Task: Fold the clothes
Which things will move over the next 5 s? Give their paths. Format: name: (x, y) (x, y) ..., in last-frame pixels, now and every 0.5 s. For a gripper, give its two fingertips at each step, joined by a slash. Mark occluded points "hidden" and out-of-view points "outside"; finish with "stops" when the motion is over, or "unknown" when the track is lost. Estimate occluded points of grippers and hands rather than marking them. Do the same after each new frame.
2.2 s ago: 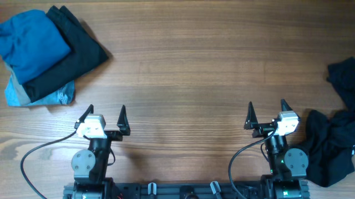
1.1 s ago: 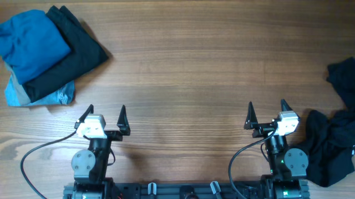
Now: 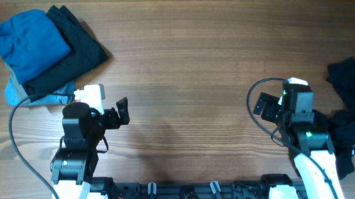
black t-shirt with white logo: (336, 132) (321, 124) (305, 117) (225, 96) (225, 96) (225, 96) (203, 81) (187, 72) (178, 80) (175, 85) (175, 85)
robot's left gripper: (97, 101)/(125, 100) (101, 103)/(129, 102) (101, 102)/(128, 101) (103, 96)/(130, 95) (145, 86)/(165, 83) (165, 78)/(165, 78) (112, 45)/(132, 37) (167, 77)/(182, 75) (145, 116)/(145, 116) (142, 131)/(144, 131) (144, 125)/(147, 125)
robot's right gripper: (262, 99)/(291, 108) (302, 128)/(313, 141) (255, 106)/(255, 106) (190, 93)/(213, 88) (218, 97)/(245, 96) (219, 98)/(245, 97) (221, 96)/(248, 96) (220, 98)/(247, 99) (230, 92)/(257, 96) (233, 60)/(255, 64) (236, 67)/(236, 67)

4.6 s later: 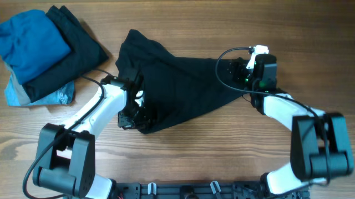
black t-shirt with white logo: (175, 85) (175, 85) (179, 90) (182, 94) (182, 95) (182, 94) (181, 90) (181, 86) (174, 81) (169, 70) (197, 58)
robot's left gripper: (143, 129)/(145, 129) (144, 125)/(147, 125) (142, 129)/(147, 128) (137, 142)/(141, 141) (136, 139)/(136, 139) (136, 136)/(138, 136) (140, 69)/(140, 69) (153, 122)/(166, 121) (148, 57)/(148, 57) (95, 43)/(95, 43) outside
robot's right gripper: (229, 62)/(250, 65) (238, 67)/(238, 67) (257, 120)/(275, 131) (245, 137)/(252, 142) (243, 139)/(250, 146) (255, 138)/(256, 139) (274, 71)/(274, 71) (278, 89)/(278, 89) (278, 87)/(278, 87) (285, 74)/(285, 74) outside

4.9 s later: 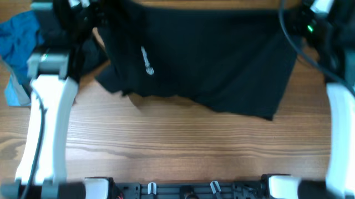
black t-shirt with white logo: (197, 58) (201, 59) (204, 61) (203, 65) (203, 69) (195, 72) (187, 76) (187, 79) (194, 84) (197, 86) (197, 86)
robot's left gripper: outside outside (144, 121)/(144, 121) (148, 80)/(148, 80) (130, 73)/(150, 66) (124, 83)/(138, 75) (114, 91)/(114, 91) (106, 100)/(106, 100) (106, 99)/(108, 97) (129, 30)/(145, 28) (144, 43)/(148, 43)
robot's right gripper: (297, 2)/(298, 2) outside (277, 119)/(277, 119) (278, 98)/(278, 98) (270, 75)/(286, 83) (254, 97)/(269, 103) (259, 97)/(264, 99) (264, 99)/(264, 99) (277, 116)/(277, 116) (271, 82)/(286, 90) (269, 83)/(284, 92)

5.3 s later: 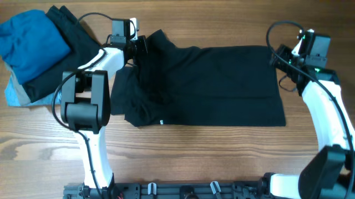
black t-shirt with white logo: (197, 86) (197, 87) (196, 88) (195, 89) (194, 90) (194, 91) (195, 97) (197, 102) stops
robot's left gripper: (146, 45)/(146, 45) (145, 59)/(145, 59) (145, 52)/(145, 52) (141, 52)/(148, 49) (151, 39)/(161, 36) (149, 32)/(150, 32) (123, 77)/(123, 77) (123, 94)/(129, 92) (129, 91)/(140, 87) stops
robot's right gripper: (275, 51)/(290, 60) (263, 46)/(278, 52) (271, 54)/(271, 54) (281, 72)/(282, 72) (281, 73)/(281, 74) (284, 73)/(284, 73) (289, 90)/(290, 90) (287, 97)/(295, 100) (266, 98)/(285, 103) (275, 103)/(276, 103) (273, 109)/(293, 116)

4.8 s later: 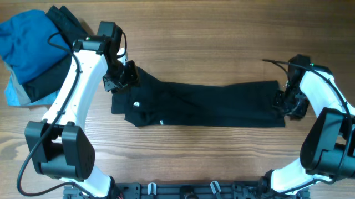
black t-shirt with white logo: (197, 103) (197, 103) (193, 102) (188, 101) (184, 101) (184, 101) (184, 101) (184, 101) (165, 98) (159, 92) (161, 90)
robot's left gripper: (128, 90)/(140, 86) (127, 90)/(140, 86) (127, 90)/(140, 85) (126, 89)/(140, 85) (126, 89)/(140, 85) (125, 89)/(140, 84) (124, 89)/(141, 84) (131, 101)/(150, 99) (142, 105)/(142, 105) (141, 75)/(143, 75) (159, 79)/(172, 80)
robot's right gripper: (277, 115)/(289, 119) (263, 105)/(284, 111) (275, 104)/(276, 105) (231, 90)/(233, 90) (206, 95)/(224, 94) (206, 110)/(215, 110) (188, 116)/(195, 115) (210, 96)/(224, 95) (216, 96)/(231, 95) (237, 89)/(255, 92) (224, 88)/(242, 89)

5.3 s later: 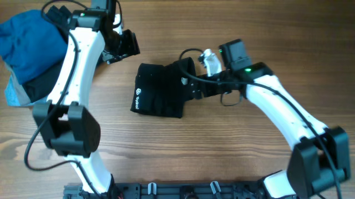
black t-shirt with white logo: (162, 90) (175, 93) (182, 94) (184, 94) (186, 95) (182, 101) (181, 102) (184, 89) (189, 86) (201, 90) (212, 95)
robot's left gripper: (123, 57)/(139, 52) (138, 85)/(152, 81) (135, 82)/(146, 79) (159, 72)/(172, 72) (161, 92)/(174, 93) (154, 111)/(168, 108) (128, 83)/(144, 75) (126, 83)/(145, 76) (146, 82)/(167, 74) (189, 86)/(198, 83) (193, 88)/(204, 85)
robot's right gripper: (186, 90)/(201, 87) (203, 116)/(204, 116) (219, 85)/(222, 85) (191, 92)/(195, 92) (187, 120)/(193, 121) (217, 107)/(223, 110) (192, 118)/(192, 118) (193, 126)/(193, 126) (219, 86)/(226, 86) (220, 87)/(228, 86) (229, 98)/(229, 98)

